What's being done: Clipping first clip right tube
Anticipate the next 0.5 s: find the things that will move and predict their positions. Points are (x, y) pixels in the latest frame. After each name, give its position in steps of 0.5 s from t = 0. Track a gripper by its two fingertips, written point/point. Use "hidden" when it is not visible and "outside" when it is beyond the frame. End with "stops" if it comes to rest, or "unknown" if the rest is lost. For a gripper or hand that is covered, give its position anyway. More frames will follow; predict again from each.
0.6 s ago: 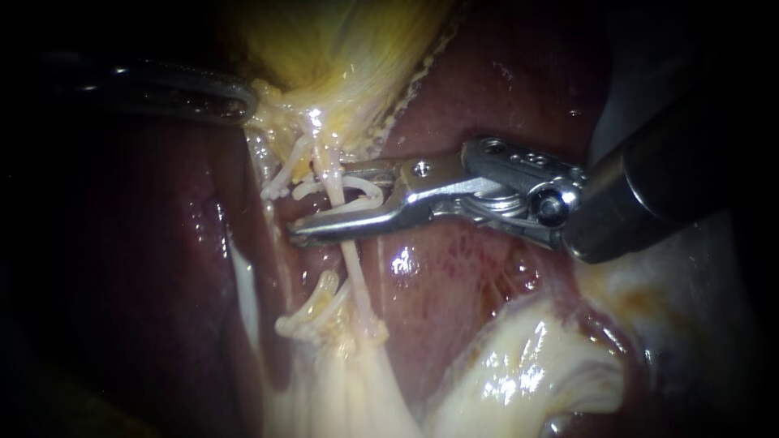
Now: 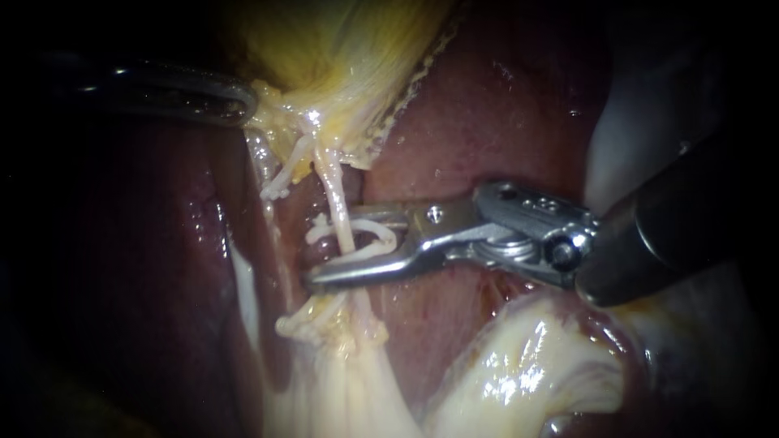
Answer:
white surgical clip: (353, 242) (362, 292)
right gripper: (303, 280)/(316, 220) (316, 334)/(325, 270)

